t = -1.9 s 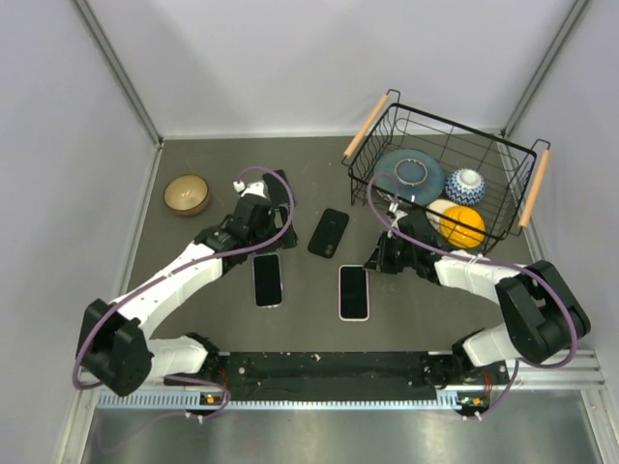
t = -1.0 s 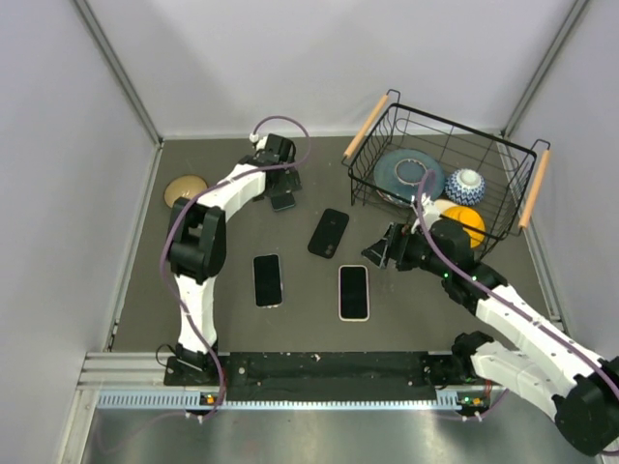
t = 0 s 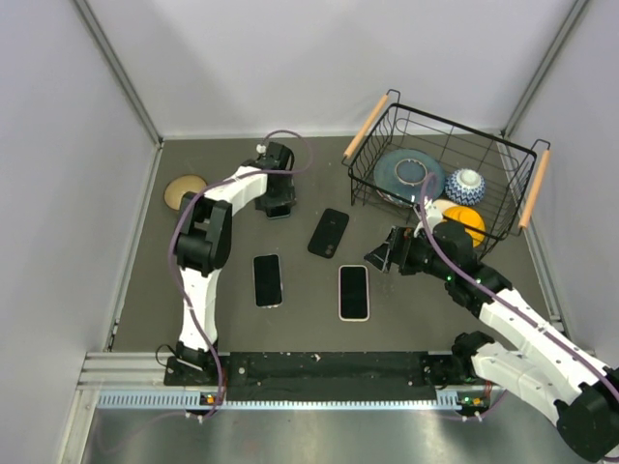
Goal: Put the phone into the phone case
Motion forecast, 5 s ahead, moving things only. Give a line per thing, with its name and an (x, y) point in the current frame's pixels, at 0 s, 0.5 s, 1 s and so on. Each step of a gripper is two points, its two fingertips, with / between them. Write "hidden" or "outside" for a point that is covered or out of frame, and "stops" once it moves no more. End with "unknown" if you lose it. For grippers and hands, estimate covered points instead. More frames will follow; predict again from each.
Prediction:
dark phone with teal edge: (278, 196) (275, 227) (310, 270) (333, 283) (344, 286) (354, 268) (385, 259) (393, 264) (399, 268) stops
robot's left gripper: (266, 209)/(287, 206) (261, 242)/(283, 241) (294, 276)/(315, 285) (310, 293)/(326, 309) (319, 292)/(333, 310) (303, 272)/(328, 292) (296, 231)/(326, 245) (314, 230)/(340, 246) (316, 236)/(335, 249) (318, 254)/(322, 257) (307, 239)/(331, 256)
robot's right gripper: (365, 257)/(386, 256) (364, 257)/(384, 257) (357, 264)/(375, 263) (347, 270)/(360, 272) (348, 276)/(349, 276) (363, 259)/(363, 259) (401, 253)/(401, 253) (414, 264)/(414, 264) stops

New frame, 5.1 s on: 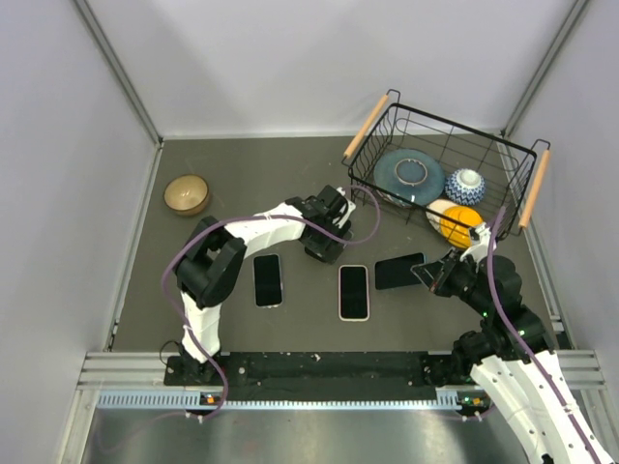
dark phone with teal edge: (400, 272) (401, 273) (401, 273) (398, 272) (384, 275) (370, 289) (372, 296) (372, 299) (372, 294) (374, 282) (356, 281)
black phone case: (327, 236) (329, 236) (330, 236) (327, 240) (315, 263) (303, 302) (321, 319) (316, 299) (312, 275) stops
robot's left gripper: (306, 242)/(330, 260) (310, 244)/(331, 260) (307, 244)/(332, 259) (307, 251)/(327, 263) (285, 272)/(308, 285) (277, 309)/(299, 321) (302, 331)/(320, 331) (297, 310)/(314, 297) (273, 252)/(295, 244) (289, 240)/(305, 244) (277, 250)/(292, 251)
robot's right gripper: (415, 267)/(415, 267) (416, 268)/(416, 268) (416, 268)/(416, 268) (415, 268)/(415, 268) (402, 268)/(402, 268) (384, 283)/(384, 283) (386, 290)/(386, 290) (388, 291)/(388, 291) (388, 288)/(388, 288) (391, 278)/(391, 278) (371, 272)/(371, 272)

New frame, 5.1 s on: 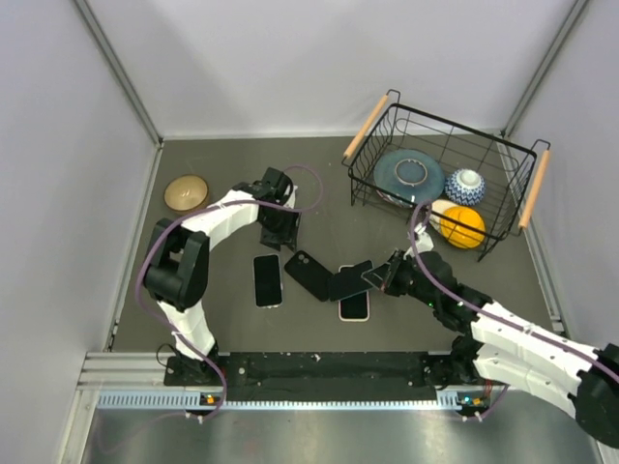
dark phone with teal edge: (352, 281) (343, 266) (336, 262) (326, 263) (319, 265) stops
robot's left gripper: (280, 249)/(295, 250) (291, 259)/(294, 259) (293, 266)/(293, 266) (289, 271)/(289, 271) (286, 273)/(297, 270) (279, 261)/(279, 261) (281, 265)/(281, 265) (282, 265)/(282, 265) (284, 266)/(284, 266) (282, 266)/(282, 266) (278, 265)/(278, 265)
robot's right gripper: (365, 274)/(365, 274) (356, 260)/(356, 260) (350, 257)/(350, 257) (338, 257)/(338, 257) (331, 259)/(331, 259) (331, 259)/(331, 259) (331, 258)/(331, 258) (328, 258)/(328, 258) (329, 257)/(329, 257) (326, 254)/(326, 254) (332, 255)/(332, 255)

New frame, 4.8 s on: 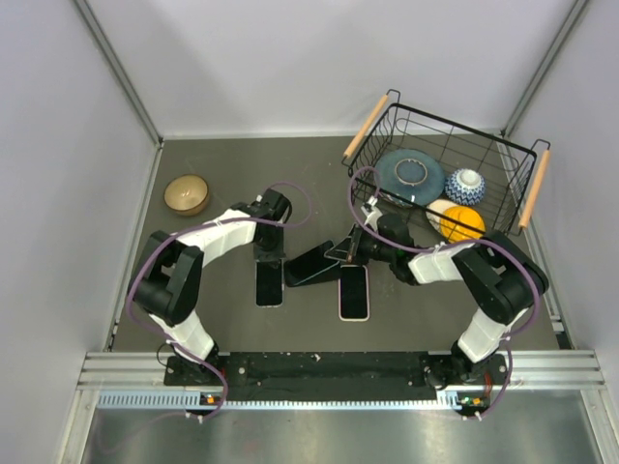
dark phone with teal edge: (313, 263) (319, 263) stops
robot's left gripper: (275, 266)/(275, 266) (287, 267)/(287, 267) (288, 276)/(288, 276) (292, 279)/(292, 279) stops
robot's right gripper: (328, 255)/(328, 255) (336, 255)/(336, 255) (338, 254)/(338, 254) (337, 257)/(337, 257) (333, 258)/(333, 258) (338, 262)/(348, 264) (343, 253)/(360, 254) (335, 258)/(350, 260) (337, 258)/(345, 260) (340, 256)/(340, 256) (337, 255)/(340, 257)

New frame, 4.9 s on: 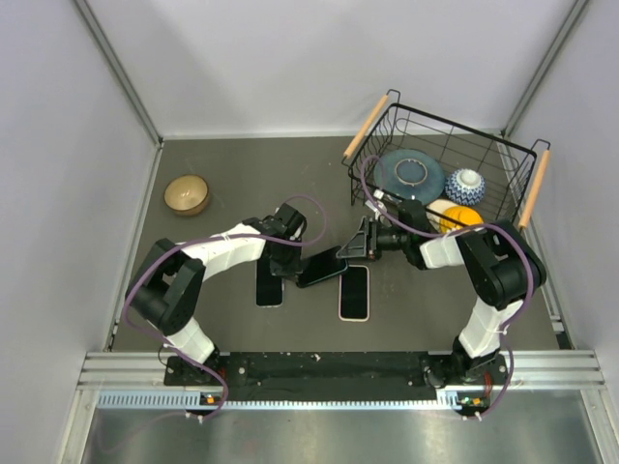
dark phone with teal edge: (321, 267) (320, 267) (319, 267) (320, 267) (323, 267) (325, 254) (328, 245) (329, 244) (336, 263) (338, 285) (337, 291)
black phone case: (321, 268) (320, 268) (319, 268) (320, 268) (323, 267) (325, 254) (328, 245) (329, 244) (336, 263) (338, 285) (337, 291)
robot's left gripper: (296, 279)/(296, 279) (295, 279)/(295, 279) (294, 278)/(294, 278) (294, 278)/(294, 278) (289, 271)/(300, 271) (292, 275)/(314, 269) (305, 265)/(320, 257) (316, 245)/(320, 242) (324, 252)/(325, 252) (332, 279)/(332, 279) (331, 282)/(332, 283)
robot's right gripper: (337, 255)/(340, 257) (338, 256)/(338, 256) (338, 257)/(340, 259) (339, 260)/(340, 260) (344, 258)/(344, 258) (348, 254)/(348, 254) (354, 247)/(354, 247) (355, 250)/(355, 250) (359, 263)/(365, 261) (351, 268)/(356, 262) (338, 265)/(339, 262)

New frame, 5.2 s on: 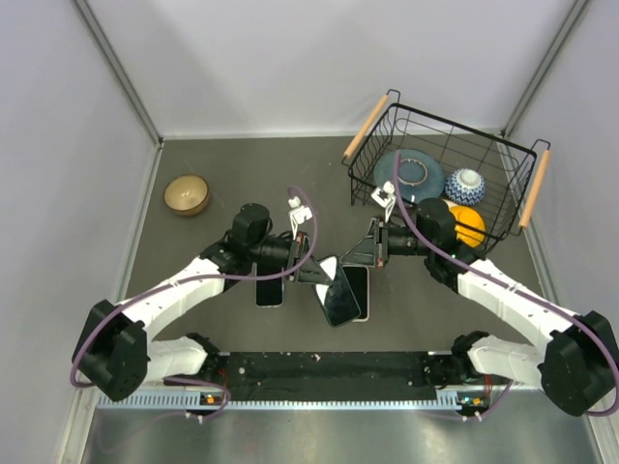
dark phone with teal edge: (337, 291) (333, 289) (335, 285) (335, 285) (332, 268) (334, 259) (336, 257) (339, 246) (340, 245) (341, 250) (342, 256)
black phone case: (337, 291) (333, 289) (335, 285) (335, 285) (332, 268) (334, 259) (336, 257) (339, 246) (340, 245) (341, 250) (342, 256)
robot's left gripper: (331, 280)/(332, 280) (327, 279)/(329, 280) (329, 274)/(330, 275) (329, 274)/(329, 275) (322, 260)/(330, 264) (326, 262)/(327, 263) (326, 260)/(327, 260) (322, 274)/(325, 272) (326, 269)/(326, 269) (326, 273)/(330, 272) (334, 267)/(335, 267)
robot's right gripper: (339, 260)/(339, 260) (335, 263)/(336, 259) (343, 296)/(348, 287) (346, 297)/(346, 297) (344, 282)/(344, 282) (345, 275)/(345, 275) (346, 273)/(346, 273) (347, 264)/(347, 264) (347, 261)/(347, 261) (350, 265)/(350, 265) (349, 276)/(349, 276)

